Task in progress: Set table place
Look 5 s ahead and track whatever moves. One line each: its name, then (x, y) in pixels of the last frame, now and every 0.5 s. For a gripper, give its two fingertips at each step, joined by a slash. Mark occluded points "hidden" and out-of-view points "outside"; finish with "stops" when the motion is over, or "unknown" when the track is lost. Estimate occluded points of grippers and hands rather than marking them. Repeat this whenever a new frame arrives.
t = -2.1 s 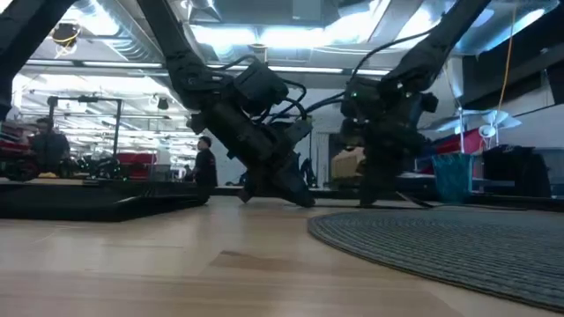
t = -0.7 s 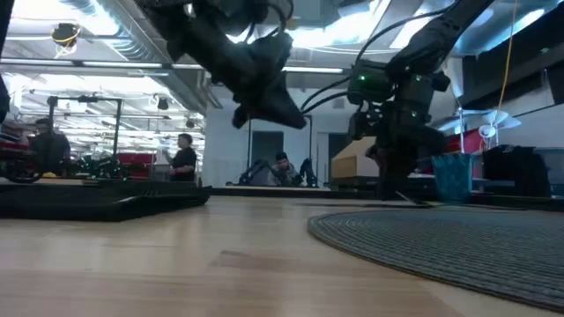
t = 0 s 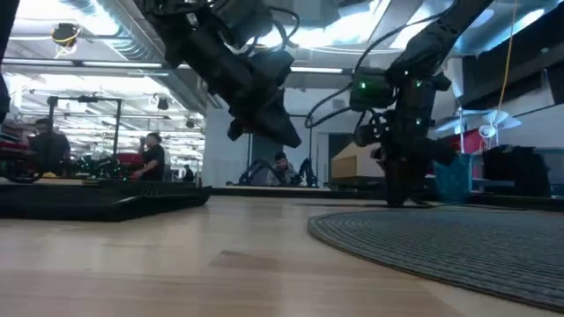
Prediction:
metal spoon: (460, 205) (460, 205) (460, 205) (460, 205) (460, 205) (460, 205) (456, 195) (448, 169) (483, 127) (530, 147) (556, 171)
metal table knife: (362, 206) (354, 205) (328, 205) (322, 205) stops
left gripper: (295, 148)/(300, 143) (294, 149)/(300, 144) (293, 150)/(298, 145) (292, 150)/(297, 146) (291, 151)/(296, 146) (291, 151)/(296, 146) (291, 149)/(297, 144) (293, 145)/(298, 140) (289, 139)/(295, 134) (284, 132)/(291, 126) (280, 132)/(286, 125)
right gripper: (393, 207)/(398, 205) (380, 206)/(384, 204) (342, 190)/(346, 187) (385, 187)/(390, 184) (439, 191)/(441, 188) (449, 203)/(441, 200) (447, 199)/(441, 197) (434, 176)/(429, 174) (470, 135)/(465, 132) (532, 152)/(531, 149) outside

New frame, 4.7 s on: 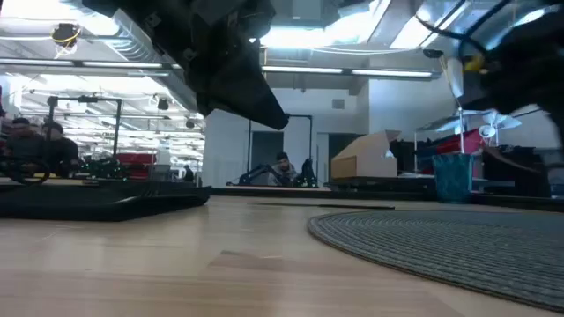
metal spoon: (552, 166) (559, 173) (559, 182) (560, 191) (561, 200) (561, 207) stops
left gripper: (281, 129)/(288, 123) (279, 133)/(285, 127) (267, 133)/(274, 126) (255, 133)/(263, 126) (248, 131)/(256, 124) (247, 129)/(255, 122) (247, 129)/(255, 122) (256, 127)/(263, 120) (278, 127)/(284, 120) (300, 142)/(306, 136) (321, 171)/(326, 165)
right gripper: (562, 169)/(562, 166) outside outside outside outside outside outside outside (489, 120)/(482, 116) (442, 119)/(434, 115) (416, 119)/(408, 113)

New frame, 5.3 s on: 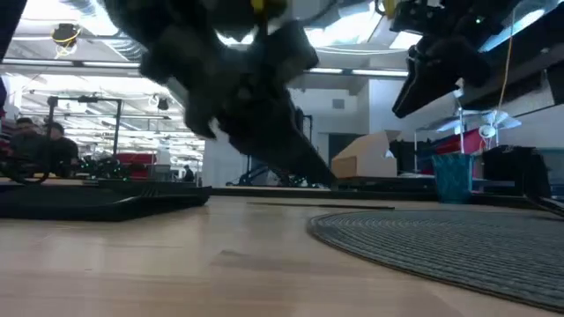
metal spoon: (561, 210) (561, 210) (561, 210) (559, 214) (553, 216) (525, 215) (508, 214) (502, 214) stops
round gray woven placemat: (516, 248) (516, 248) (516, 248) (503, 248) (483, 247) (445, 245) (433, 244) stops
left gripper: (333, 188)/(337, 183) (320, 214)/(325, 209) (339, 209)/(345, 204) (328, 216)/(334, 210) (313, 213)/(318, 209) (279, 210)/(285, 207) (264, 190)/(268, 185) (251, 189)/(255, 185) (244, 198)/(247, 195) (249, 199)/(254, 195) (250, 205)/(255, 202)
right gripper: (400, 118)/(393, 112) (395, 132)/(389, 126) (386, 142)/(380, 135) (387, 142)/(381, 136) (389, 144)/(383, 137) (390, 144)/(384, 137) (390, 144)/(383, 137) (392, 164)/(383, 159) (392, 189)/(383, 186) (386, 189)/(377, 186) (384, 188)/(375, 185)

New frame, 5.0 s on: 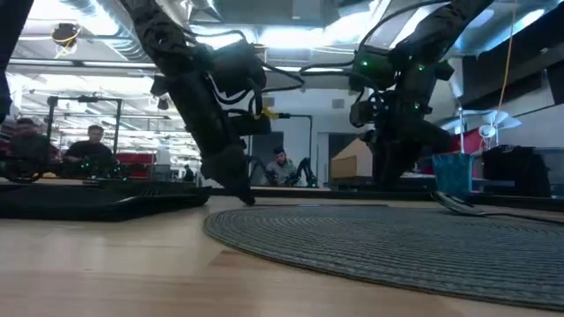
metal table knife: (317, 205) (321, 205) (322, 205) (321, 205) (321, 205) (324, 204) (324, 204) (321, 203) (317, 197) (335, 195) (353, 148)
left gripper: (250, 205)/(255, 202) (253, 205)/(258, 202) (254, 205)/(259, 202) (253, 205)/(258, 202) (255, 197)/(259, 193) (257, 182)/(261, 178) (253, 183)/(258, 179) (248, 185)/(253, 181) (249, 184)/(253, 180) (252, 180)/(256, 175) (260, 139)/(264, 134)
right gripper: (384, 188)/(375, 185) (383, 188)/(374, 185) (379, 199)/(369, 197) (374, 207)/(366, 205) (373, 203)/(367, 201) (377, 198)/(371, 195) (378, 200)/(371, 197) (382, 206)/(373, 204) (375, 203)/(368, 201) (393, 199)/(387, 196) (419, 153)/(413, 149)

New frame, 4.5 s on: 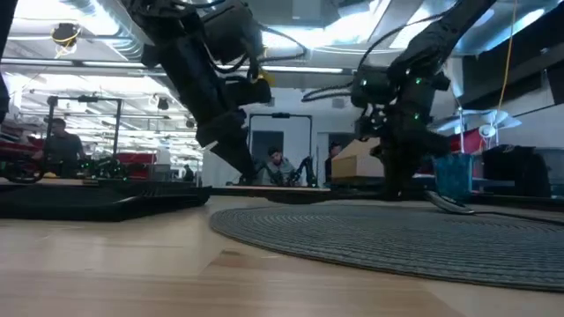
metal table knife: (335, 195) (353, 148) (379, 107) (429, 81) (466, 71) (481, 105) (482, 120) (480, 155) (478, 173) (480, 225) (478, 225)
left gripper: (252, 180)/(256, 175) (260, 139)/(264, 134) (265, 102)/(269, 98) (258, 94)/(263, 89) (256, 97)/(261, 91) (256, 94)/(261, 89) (256, 95)/(261, 90) (256, 95)/(261, 90) (254, 96)/(260, 91) (250, 104)/(256, 99) (255, 124)/(260, 118)
right gripper: (393, 199)/(387, 196) (419, 153)/(413, 149) (455, 112)/(448, 108) (525, 86)/(519, 82) (557, 85)/(553, 79) (541, 124)/(532, 114) (537, 142)/(529, 129) (550, 184)/(545, 171) (533, 189)/(525, 174) (529, 203)/(512, 186) (477, 199)/(464, 187)

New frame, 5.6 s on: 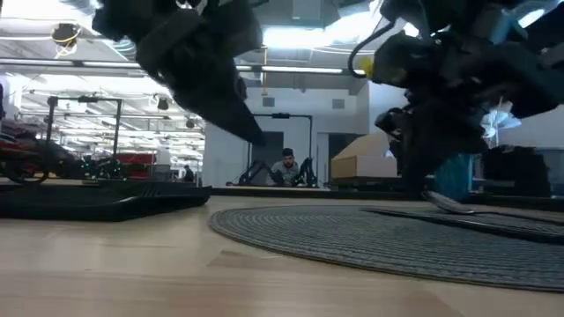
metal spoon: (498, 213) (498, 213) (501, 213) (501, 213) (500, 213) (496, 213) (492, 213) (488, 213) (486, 213) (481, 213) (474, 213)
metal table knife: (476, 225) (476, 225) (477, 225) (479, 225) (481, 225) (473, 225) (463, 224) (452, 224) stops
round gray woven placemat: (426, 240) (426, 240) (429, 240) (428, 239) (428, 238) (422, 237) (415, 236) (408, 235) (406, 235) (401, 237) (395, 240)
left gripper: (260, 147)/(265, 141) (263, 200)/(270, 193) (271, 215)/(277, 209) (272, 216)/(278, 210) (271, 216)/(277, 210) (265, 215)/(272, 210) (258, 215)/(266, 210) (252, 214)/(260, 210) (250, 214)/(258, 210) (243, 213)/(252, 208) (234, 212)/(243, 206)
right gripper: (414, 195)/(406, 188) (398, 192)/(390, 186) (400, 209)/(392, 205) (409, 215)/(401, 212) (420, 218)/(410, 215) (425, 220)/(415, 218) (428, 223)/(418, 221) (432, 226)/(421, 223) (437, 226)/(426, 223) (418, 218)/(408, 215) (388, 207)/(380, 203)

